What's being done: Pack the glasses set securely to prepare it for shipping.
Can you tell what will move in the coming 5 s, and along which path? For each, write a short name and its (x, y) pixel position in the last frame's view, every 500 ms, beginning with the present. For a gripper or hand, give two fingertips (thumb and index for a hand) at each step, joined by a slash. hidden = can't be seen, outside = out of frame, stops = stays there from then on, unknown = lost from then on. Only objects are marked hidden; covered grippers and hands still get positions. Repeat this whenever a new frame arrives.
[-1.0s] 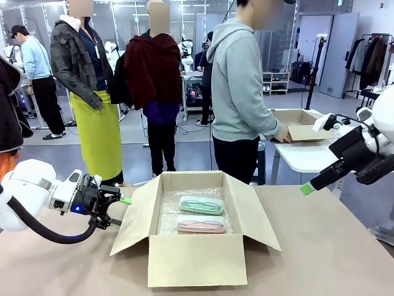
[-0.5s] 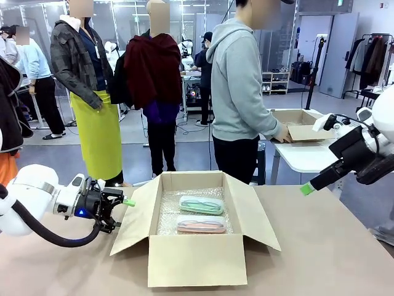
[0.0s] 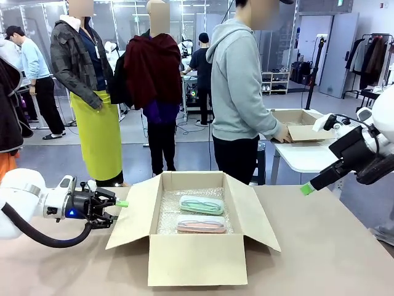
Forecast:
cardboard box with glasses cases: (195, 226) (194, 227) (195, 227) (189, 228) (149, 228) (99, 229) (67, 229) (56, 228) stops
cardboard box with only bubble wrap: (297, 126) (297, 126) (297, 126) (297, 126) (297, 126) (297, 126) (296, 126) (289, 120) (279, 110) (261, 109) (231, 131)
green glasses case: (201, 205) (201, 205) (202, 206) (199, 207) (166, 206) (123, 206) (96, 207) (86, 207) stops
pink glasses case: (201, 224) (201, 224) (202, 225) (199, 226) (163, 225) (117, 226) (86, 226) (75, 226) stops
hand on the left: (288, 128)/(291, 141) (288, 128)/(291, 141) (288, 128)/(291, 141) (288, 128)/(291, 141) (288, 128)/(291, 141) (288, 128)/(291, 141) (286, 127)/(289, 140) (273, 126)/(273, 138) (252, 125)/(249, 134) (223, 124)/(216, 133) (184, 129)/(176, 140)
hand on the right: outside outside outside outside outside outside outside outside outside (293, 62)/(293, 71) (284, 97)/(287, 105)
robot's left gripper: (129, 207)/(127, 216) (127, 206)/(127, 209) (128, 206)/(128, 206) (127, 205)/(127, 206) (83, 203)/(83, 204) (33, 206)/(33, 207) outside outside outside outside outside

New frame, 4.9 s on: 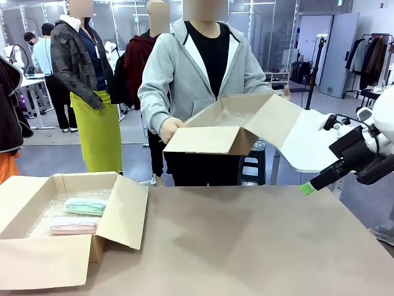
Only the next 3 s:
cardboard box with only bubble wrap: (233, 125) (224, 155) (210, 181) (196, 207) (187, 224) stops
hand on the left: (187, 126)/(179, 136) (176, 141)/(164, 156) (165, 153)/(160, 162) (154, 165)/(156, 168) (151, 173)/(155, 173) outside outside
hand on the right: (286, 87)/(289, 97) (273, 135)/(281, 136) (256, 149)/(262, 149) (238, 164)/(243, 162) (228, 173)/(232, 176) (248, 168)/(251, 171) (245, 165)/(245, 170)
robot's left gripper: outside outside outside (6, 141)/(8, 139) (28, 172)/(30, 159) (35, 175)/(35, 163) (35, 175)/(35, 162)

